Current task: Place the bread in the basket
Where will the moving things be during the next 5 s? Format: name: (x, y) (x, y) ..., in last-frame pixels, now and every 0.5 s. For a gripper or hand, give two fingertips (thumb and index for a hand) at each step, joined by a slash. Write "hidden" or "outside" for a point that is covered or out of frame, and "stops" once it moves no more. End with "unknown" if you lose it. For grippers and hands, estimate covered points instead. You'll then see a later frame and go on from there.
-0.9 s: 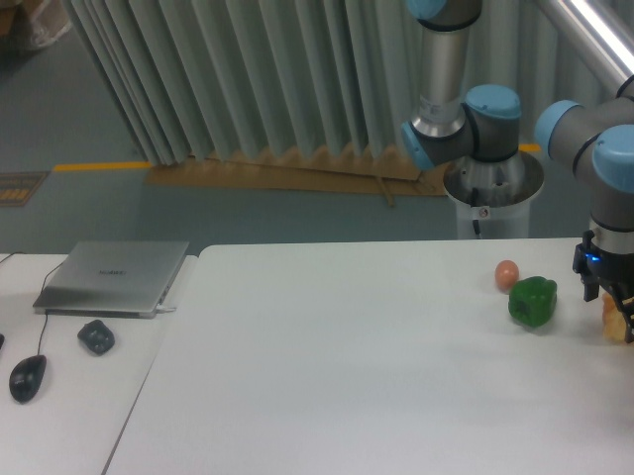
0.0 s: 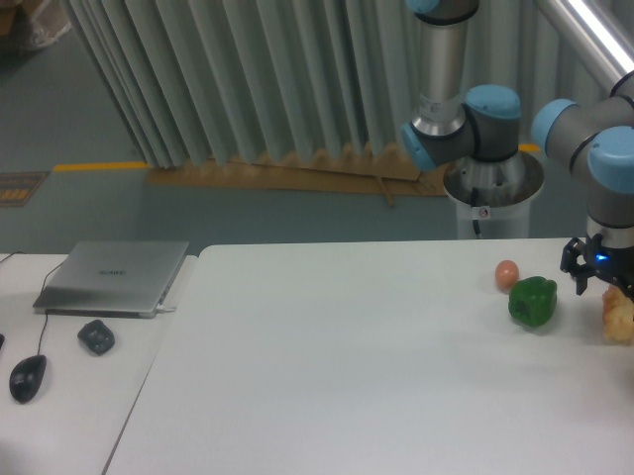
human hand: outside outside outside outside outside outside (0, 376)/(0, 356) (0, 367)/(13, 351) stops
gripper: outside/(581, 295) outside/(592, 287) outside/(597, 284) outside/(604, 287) outside/(613, 290) outside/(611, 293) outside/(603, 300) outside/(607, 298) outside/(614, 306) outside/(624, 306) outside/(623, 306)

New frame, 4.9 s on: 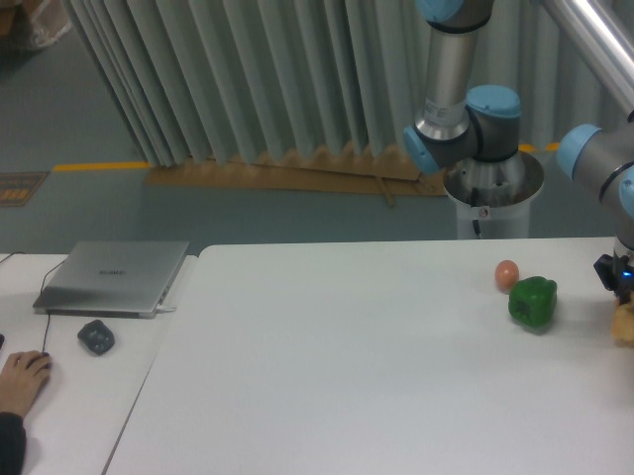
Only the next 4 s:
piece of bread: (628, 319) (623, 300) (627, 271) hidden hidden hidden hidden hidden hidden
gripper: outside/(624, 306) outside/(617, 288) outside/(622, 259) outside outside outside outside outside outside

